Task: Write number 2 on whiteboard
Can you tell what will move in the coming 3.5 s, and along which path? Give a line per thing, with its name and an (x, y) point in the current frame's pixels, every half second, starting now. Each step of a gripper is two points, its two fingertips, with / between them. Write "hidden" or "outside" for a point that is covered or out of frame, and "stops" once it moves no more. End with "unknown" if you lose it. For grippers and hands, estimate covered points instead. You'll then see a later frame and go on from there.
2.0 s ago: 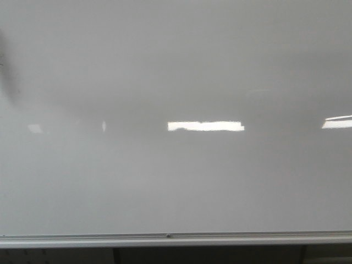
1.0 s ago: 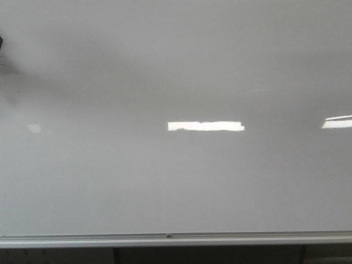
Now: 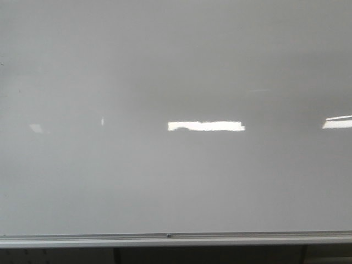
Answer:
white marker with black tip and taped attachment: hidden (56, 14) (157, 48) (161, 52) (165, 56) (168, 60) (169, 64) (197, 65)
left gripper: outside (48, 55)/(56, 42) (134, 95)/(144, 82) (138, 99)/(148, 86) (141, 102)/(152, 90) (144, 107)/(155, 95) (145, 116)/(157, 102) (96, 76)/(108, 60)
right gripper: outside outside outside outside outside (202, 58)/(186, 33) (204, 62)/(187, 38) (229, 62)/(213, 40)

